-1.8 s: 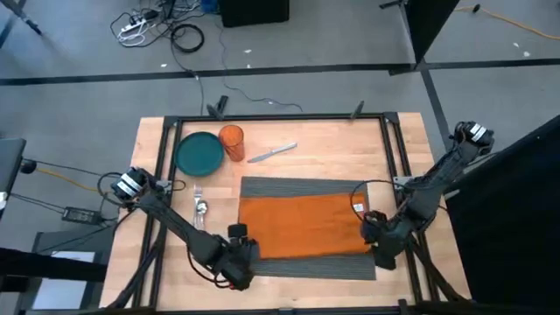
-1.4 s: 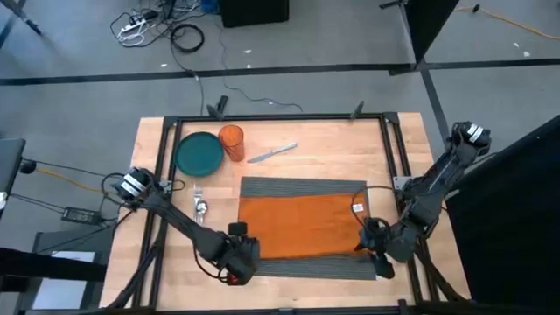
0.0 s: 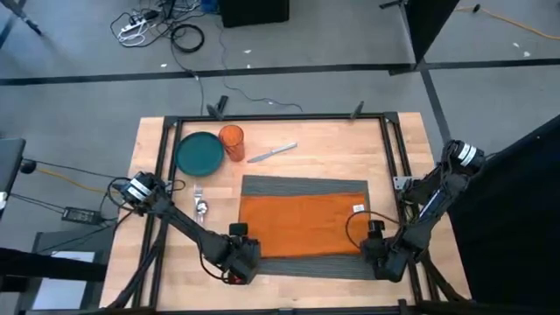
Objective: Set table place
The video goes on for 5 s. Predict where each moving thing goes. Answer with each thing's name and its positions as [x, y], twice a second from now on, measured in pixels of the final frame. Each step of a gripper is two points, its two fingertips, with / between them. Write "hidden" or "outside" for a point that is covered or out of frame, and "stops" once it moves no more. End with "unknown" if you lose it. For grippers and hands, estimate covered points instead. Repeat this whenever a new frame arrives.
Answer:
orange cloth napkin: [304, 225] [307, 224] [308, 235] [309, 233] [308, 229] [308, 227] [308, 226] [308, 226] [308, 226] [316, 228] [320, 229]
gray ribbed placemat: [306, 227] [306, 221] [306, 221] [306, 221] [306, 221] [306, 221] [306, 221] [306, 221] [306, 221] [315, 223] [318, 223]
left gripper: [249, 253]/[247, 256] [249, 250]/[247, 254] [250, 253]/[247, 257] [256, 232]/[254, 236] [260, 218]/[258, 221] [260, 214]/[258, 218] [262, 211]/[260, 225] [266, 214]/[264, 232] [265, 214]/[263, 232] [270, 214]/[268, 231] [276, 214]/[275, 231]
right gripper: [362, 247]/[361, 251] [366, 246]/[365, 250] [369, 250]/[369, 255] [368, 234]/[367, 238] [363, 221]/[363, 225] [361, 217]/[361, 221] [361, 212]/[364, 227] [346, 215]/[344, 233] [346, 215]/[346, 232] [347, 217]/[349, 234] [339, 217]/[342, 234]

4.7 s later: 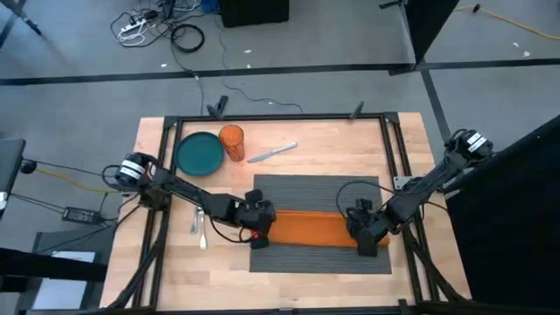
orange cloth napkin: [320, 228] [320, 229] [319, 229] [317, 230] [316, 230] [316, 230] [315, 230] [313, 229] [312, 228] [305, 228] [294, 226]
gray ribbed placemat: [318, 223] [318, 224] [317, 224] [316, 224] [315, 224] [315, 224] [314, 224] [310, 223] [307, 223] stops
left gripper: [272, 214]/[270, 231] [279, 214]/[277, 231] [289, 214]/[288, 231] [304, 217]/[303, 232] [314, 218]/[313, 232] [315, 221]/[314, 234] [315, 221]/[314, 234] [315, 222]/[314, 235] [314, 222]/[313, 235] stops
right gripper: [347, 218]/[350, 235] [334, 217]/[336, 234] [334, 217]/[336, 233] [356, 219]/[356, 235] [373, 221]/[372, 236] [377, 222]/[377, 235] [376, 223]/[380, 234] [376, 224]/[380, 231] [377, 225]/[378, 229] [357, 225]/[358, 229] [325, 224]/[325, 228]

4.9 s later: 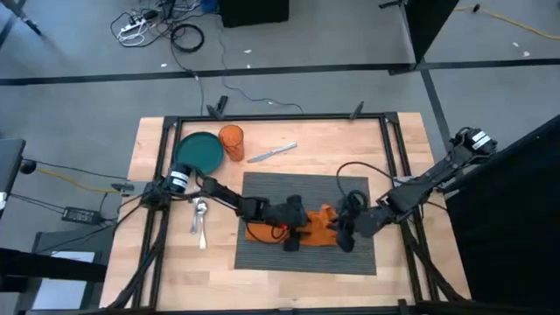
orange cloth napkin: [296, 227] [287, 226] [283, 225] [280, 224] stops
left gripper: [312, 220]/[312, 234] [301, 220]/[301, 234] [280, 219]/[279, 234] [270, 220]/[269, 235] [264, 219]/[266, 234] [256, 218]/[258, 233] [256, 216]/[259, 232] [260, 214]/[264, 229] [255, 208]/[260, 220] [254, 210]/[257, 219] [252, 211]/[254, 214]
right gripper: [328, 224]/[328, 227] [311, 225]/[311, 228] [296, 221]/[296, 225] [280, 219]/[280, 223] [269, 222]/[269, 225] [266, 219]/[266, 224] [264, 220]/[265, 230] [291, 216]/[291, 232] [290, 221]/[290, 237] stops

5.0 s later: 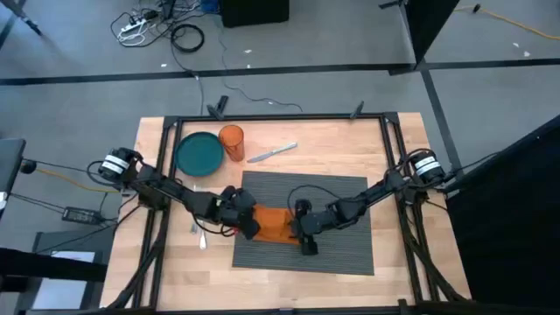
left gripper: [252, 211]/[254, 214] [250, 210]/[252, 214] [251, 209]/[253, 215] [251, 207]/[255, 216] [249, 212]/[252, 223] [247, 217]/[250, 230] [246, 221]/[248, 236] [246, 226]/[248, 240] [245, 230]/[247, 245] [248, 229]/[252, 243] [254, 226]/[257, 239]

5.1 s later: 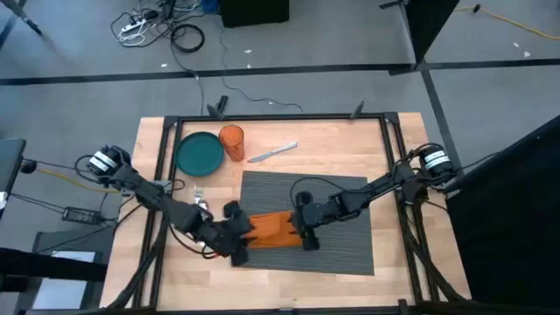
orange cloth napkin: [274, 228] [275, 229] [277, 230] [278, 231] [277, 233] [278, 233] [278, 233] [279, 233] [277, 226] [275, 217] [275, 216]
left gripper: [255, 226]/[258, 238] [259, 227]/[263, 239] [263, 228]/[268, 239] [262, 230]/[265, 242] [264, 232]/[267, 243] [274, 233]/[276, 245] [287, 236]/[288, 247] [300, 238]/[300, 249] [303, 223]/[303, 234] [303, 203]/[304, 215] [291, 201]/[292, 214]
right gripper: [288, 220]/[289, 234] [285, 220]/[286, 233] [283, 220]/[284, 233] [283, 218]/[285, 229] [292, 220]/[291, 232] [301, 225]/[300, 237] [318, 226]/[317, 239] [335, 228]/[334, 241] [340, 230]/[339, 243] stops

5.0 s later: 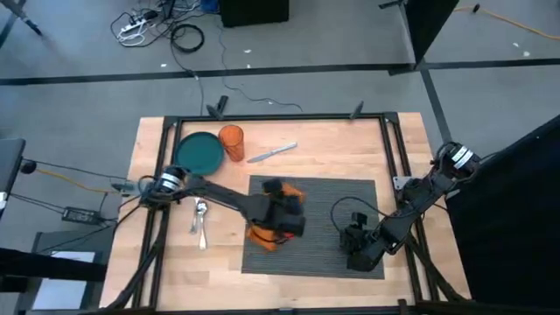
orange cloth napkin: [275, 216] [276, 216] [275, 219] [275, 222] [276, 223] [276, 223] [273, 223] [271, 223] [268, 224] [264, 225] [261, 226]
gray ribbed placemat: [312, 226] [312, 226] [312, 228] [311, 229] [310, 229] [310, 228] [308, 227] [307, 227] [305, 227] [302, 227] [299, 227]
left gripper: [291, 201]/[292, 214] [259, 212]/[257, 226] [259, 221]/[257, 235] [259, 230]/[256, 243] [260, 240]/[256, 252] [270, 242]/[266, 254] [290, 217]/[288, 229] [293, 205]/[291, 218] [290, 205]/[288, 217] [287, 206]/[285, 218] [285, 207]/[283, 219]

